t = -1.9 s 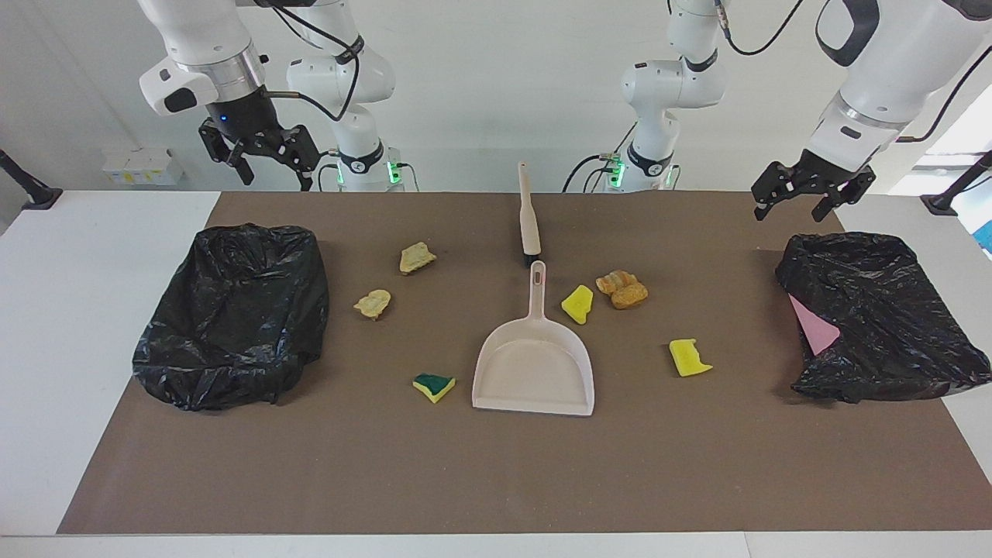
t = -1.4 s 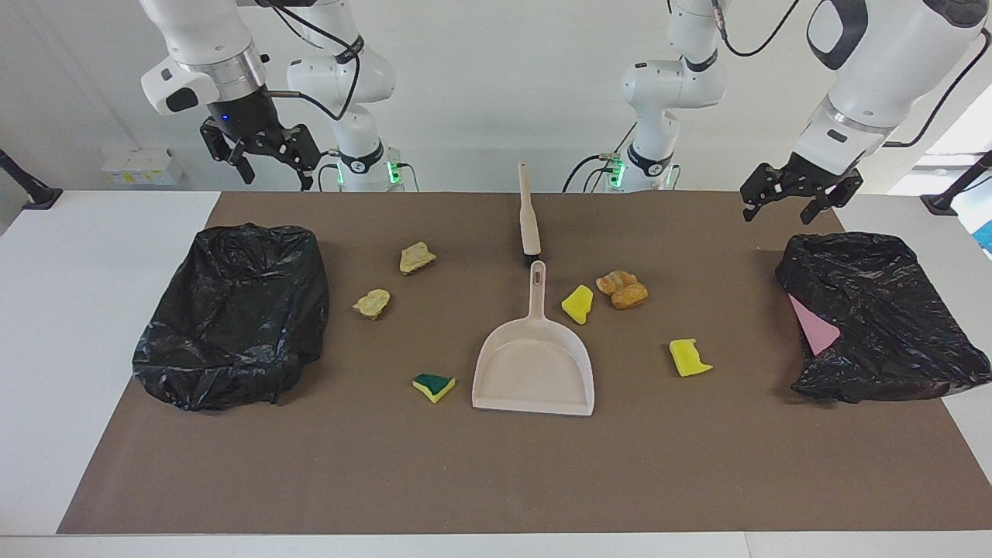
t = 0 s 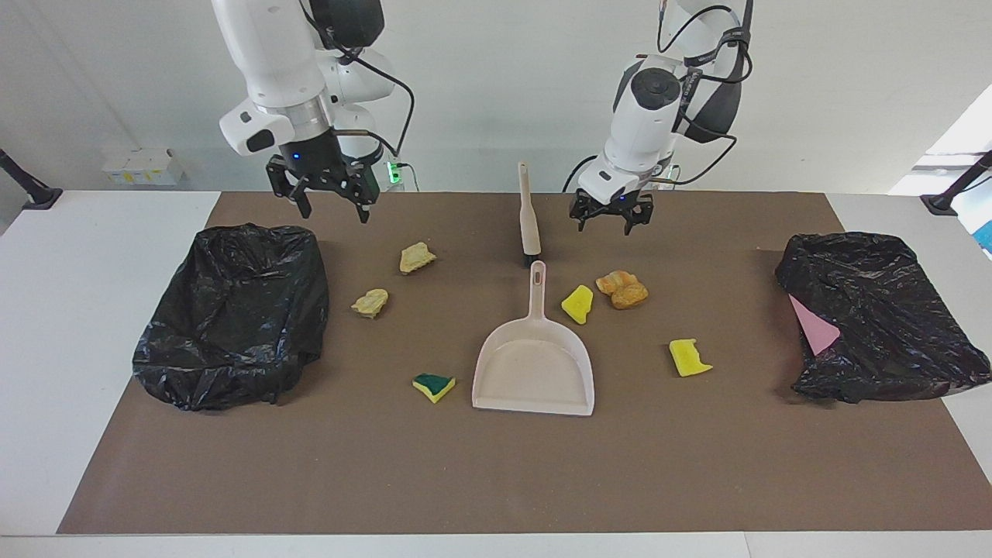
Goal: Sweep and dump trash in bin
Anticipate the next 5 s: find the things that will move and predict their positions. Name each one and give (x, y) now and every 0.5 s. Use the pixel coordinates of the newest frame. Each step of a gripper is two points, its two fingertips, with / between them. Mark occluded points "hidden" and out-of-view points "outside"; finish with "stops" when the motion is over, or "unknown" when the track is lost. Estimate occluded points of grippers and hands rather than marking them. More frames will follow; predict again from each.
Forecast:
beige dustpan: (533, 358) (533, 358) (533, 358) (533, 358) (533, 358) (530, 360) (519, 355) (509, 335) (508, 324) (500, 317) (497, 307)
beige hand brush: (529, 215) (529, 215) (529, 215) (529, 215) hidden hidden (620, 245) (677, 280) (723, 314) (698, 320) (665, 313)
notched yellow sponge piece: (688, 358) (688, 358) (688, 358) (688, 358) (688, 358) (688, 358) (688, 358) (688, 358) (688, 358) (666, 349) (635, 330)
robot's left gripper: (583, 230)/(626, 233) (525, 208)/(563, 210) (505, 191)/(539, 193) (514, 192)/(538, 194) (521, 198)/(531, 198) (558, 198)/(568, 198) (599, 208)/(609, 207) (658, 243)/(669, 242) (707, 281)/(718, 281) (687, 287)/(698, 288) (660, 276)/(671, 280)
robot's right gripper: (309, 214)/(362, 219) (411, 262)/(460, 267) (477, 283)/(522, 288) (508, 298)/(551, 301) (516, 296)/(557, 298) (528, 299)/(542, 300) (503, 298)/(518, 297) (458, 279)/(470, 271) (445, 298)/(452, 286) (440, 310)/(442, 297) (443, 304)/(443, 292)

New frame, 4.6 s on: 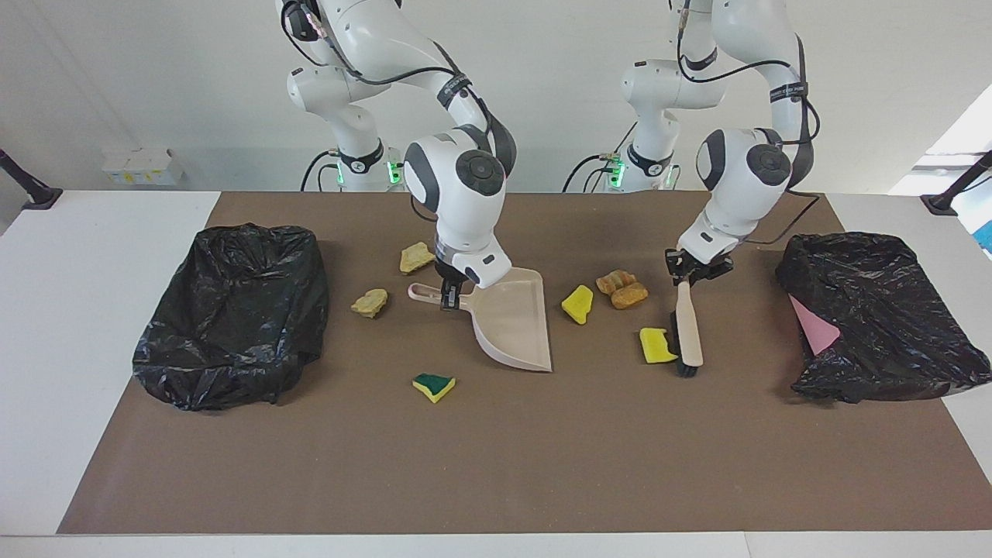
beige hand brush: (687, 319) (656, 310) (648, 301) (626, 293) (576, 286) (542, 278) (570, 260) (593, 246) (587, 257) (558, 274) (562, 287)
yellow sponge wedge: (577, 304) (577, 304) (577, 304) (564, 301) (522, 295) (485, 290) stops
notched yellow sponge piece: (657, 346) (627, 324) (619, 323) (596, 321) (543, 317) (505, 315) (539, 304) (558, 294) (555, 298) (525, 315) (509, 323)
golden croissant piece: (615, 282) (615, 282) (612, 280) (601, 274) (584, 267) (578, 271) (578, 271) (578, 271) (571, 279) (539, 298) (520, 303)
brown bread piece: (629, 295) (629, 295) (621, 294) (599, 291) (552, 287) (515, 285) stops
robot's left gripper: (675, 283)/(686, 285) (659, 275)/(670, 279) (657, 263)/(668, 265) (622, 254)/(633, 255) (564, 250)/(574, 252) (537, 245)/(547, 248) (556, 222)/(566, 222) (572, 211)/(581, 207) (567, 228)/(575, 225) (544, 242)/(554, 242) (526, 251)/(536, 252)

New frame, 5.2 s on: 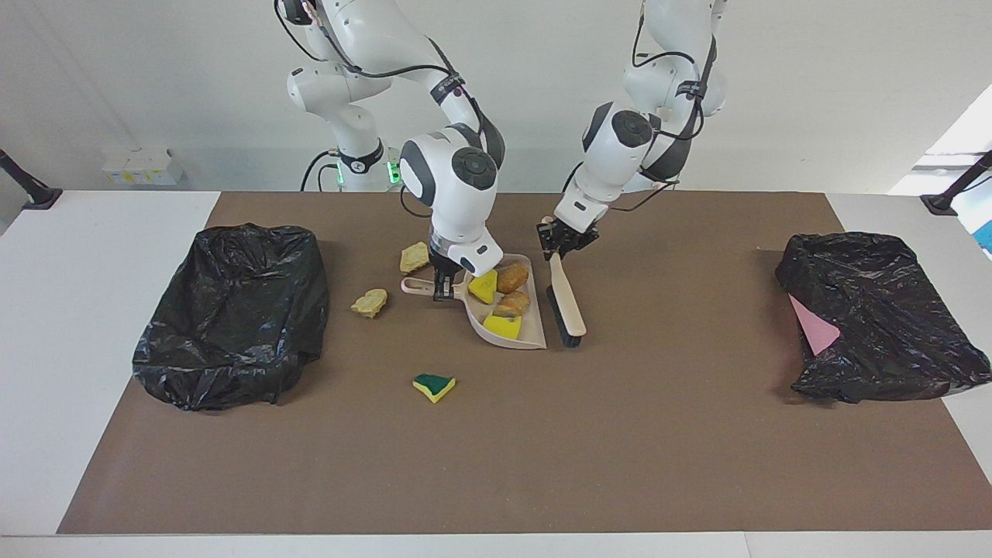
beige dustpan: (493, 301) (472, 302) (397, 299) (296, 288) (213, 279) (188, 279) (193, 277) (180, 268) (162, 254) (148, 238) (143, 232)
beige hand brush: (564, 293) (581, 288) (558, 265) (540, 249) stops
yellow sponge wedge: (484, 285) (464, 286) (393, 282) (297, 272) (217, 262) (199, 262) (220, 261) (221, 254) (223, 251) (239, 254) (242, 254)
notched yellow sponge piece: (502, 327) (481, 328) (405, 326) (302, 315) (215, 304) (198, 305) (216, 305) (216, 300) (215, 300) (221, 307) (208, 305)
golden croissant piece: (511, 305) (494, 307) (426, 302) (329, 290) (247, 282) (227, 283) (240, 285) (247, 284) stops
brown bread piece: (511, 277) (494, 280) (429, 274) (336, 260) (257, 253) (237, 254) (264, 260) (277, 262) stops
robot's left gripper: (545, 258)/(555, 258) (571, 258)/(581, 257) (538, 227)/(548, 227) (527, 222)/(544, 221) (547, 245)/(584, 240) (603, 275)/(643, 270) (630, 253)/(675, 249) (708, 249)/(756, 248) (758, 229)/(809, 228) (757, 222)/(808, 222) (760, 210)/(812, 210)
robot's right gripper: (438, 300)/(438, 287) (428, 299)/(429, 287) (334, 295)/(337, 282) (212, 286)/(217, 273) (126, 269)/(134, 257) (103, 270)/(108, 257) (122, 263)/(125, 250) (113, 252)/(114, 238) (102, 230)/(104, 214) (91, 204)/(92, 188) (72, 190)/(76, 174)

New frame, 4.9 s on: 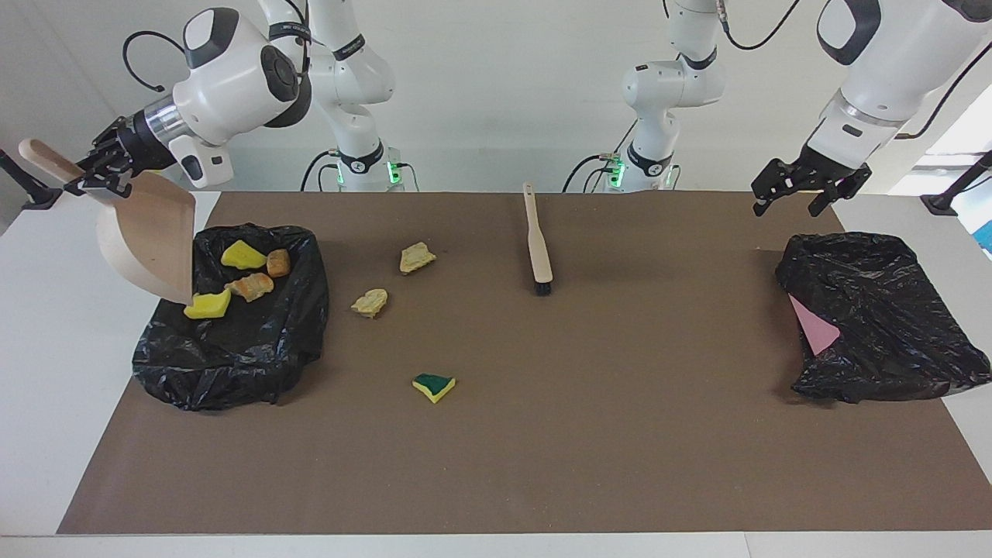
beige dustpan: (135, 228) (200, 258) (323, 301) (432, 350) (505, 371) (544, 383) (551, 389) stops
robot's left gripper: (760, 212)/(811, 212) (759, 205)/(812, 207) (759, 205)/(812, 207) (760, 205)/(812, 207) (760, 205)/(812, 206) (759, 205)/(812, 206) (759, 205)/(811, 206) (760, 205)/(812, 206) (760, 205)/(812, 206) (735, 227)/(788, 231) (688, 255)/(740, 264)
robot's right gripper: (71, 189)/(75, 174) (132, 220)/(136, 206) (266, 254)/(273, 242) (375, 286)/(388, 279) (476, 300)/(492, 297) (530, 318)/(545, 317) (540, 327)/(554, 328) (538, 326)/(560, 326) (534, 301)/(579, 300) (520, 220)/(563, 218) (516, 213)/(553, 210)

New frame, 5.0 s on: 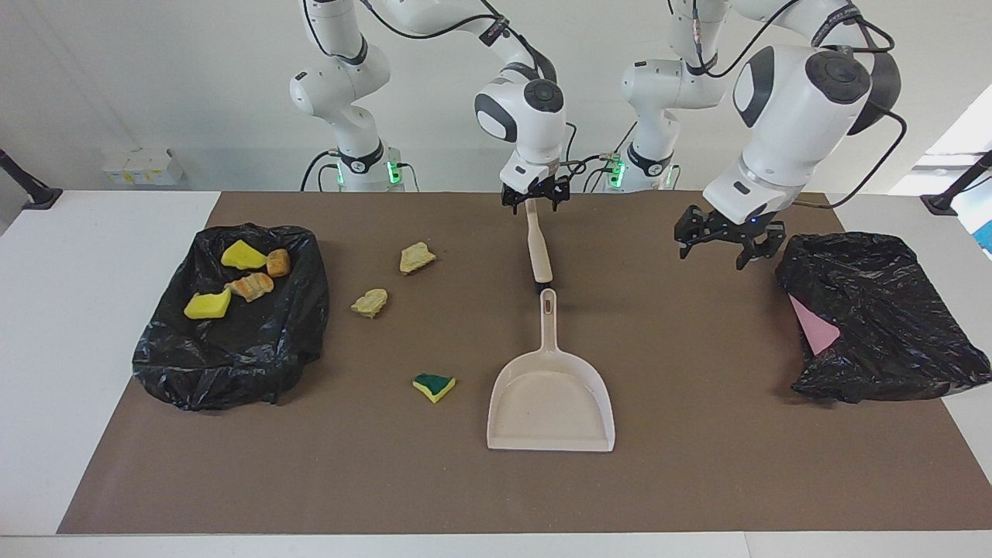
beige dustpan: (550, 391) (550, 391) (550, 391) (550, 391) (550, 391) (565, 399) (577, 379) (585, 345) (588, 319) (568, 314) (545, 309)
beige hand brush: (536, 242) (536, 242) (534, 240) (529, 236) (466, 220) (423, 220) (420, 226) (431, 253) (418, 278) (376, 273) (348, 271)
pale bread chunk: (415, 257) (415, 257) (415, 257) (415, 257) (415, 257) (415, 257) (415, 257) (431, 282) (440, 312) (439, 320) (439, 322)
robot's left gripper: (687, 255)/(739, 264) (618, 274)/(667, 285) (555, 301)/(601, 307) (526, 316)/(569, 321) (538, 326)/(556, 328) (559, 329)/(574, 331) (589, 304)/(605, 308) (617, 277)/(631, 285) (646, 258)/(656, 268) (621, 268)/(629, 279) (599, 271)/(605, 282)
robot's right gripper: (516, 212)/(553, 209) (518, 210)/(548, 208) (526, 211)/(542, 210) (524, 204)/(534, 204) (472, 185)/(482, 187) (451, 185)/(459, 191) (451, 193)/(458, 200) (464, 217)/(471, 222) (453, 250)/(462, 255) (406, 229)/(416, 234) (356, 230)/(366, 234)

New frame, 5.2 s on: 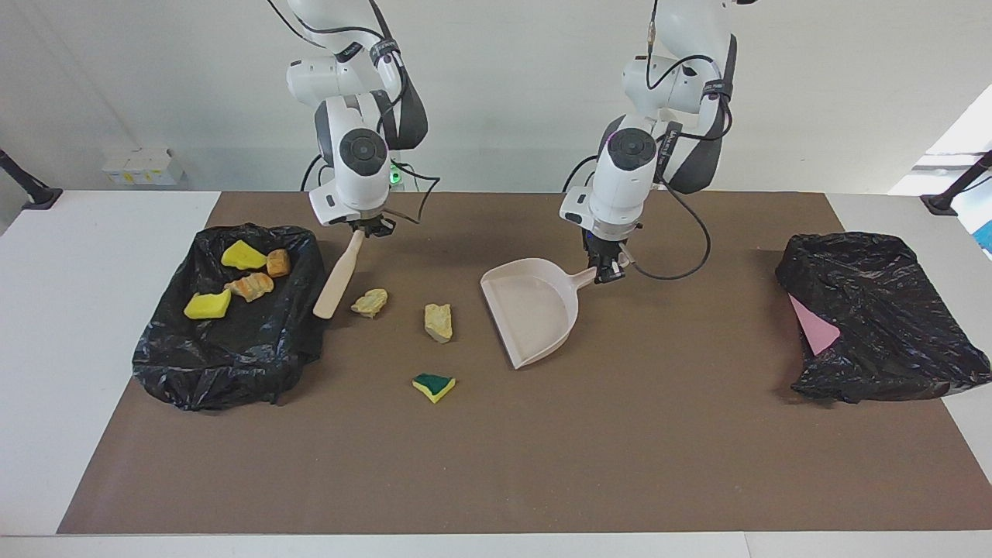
beige dustpan: (538, 307) (536, 308) (536, 308) (536, 308) (537, 308) (538, 308) (540, 312) (541, 313) (545, 314) (568, 319) (589, 324)
beige hand brush: (341, 271) (366, 286) (418, 299) (470, 278) (477, 278) (430, 329) (404, 374) (446, 350) (495, 308) (491, 279) (487, 254)
pale bread chunk: (439, 322) (439, 322) (456, 322) (501, 319) (516, 318) (517, 318) (520, 325) (535, 320) (554, 314) (578, 322) (598, 329)
small pale bread chunk: (370, 304) (382, 308) (433, 315) (486, 301) (504, 291) (505, 291) (505, 300) (511, 298) (522, 294) (548, 299) (570, 304)
green and yellow sponge piece: (434, 387) (434, 387) (434, 387) (434, 387) (434, 387) (434, 387) (434, 387) (474, 355) (523, 320) (546, 326) (566, 330)
robot's left gripper: (593, 271)/(599, 282) (590, 273)/(596, 284) (591, 277)/(596, 288) (591, 277)/(596, 288) (591, 278)/(596, 289) (593, 279)/(598, 290) (592, 278)/(599, 288) (592, 275)/(599, 285) (590, 277)/(597, 287) (595, 284)/(602, 294) (656, 293)/(663, 305)
robot's right gripper: (358, 230)/(368, 234) (381, 245)/(391, 249) (429, 259)/(440, 261) (476, 230)/(486, 230) (470, 226)/(481, 225) (406, 283)/(418, 281) (376, 332)/(388, 330) (416, 307)/(427, 304) (467, 266)/(477, 262) (464, 255)/(474, 254) (485, 203)/(496, 203)

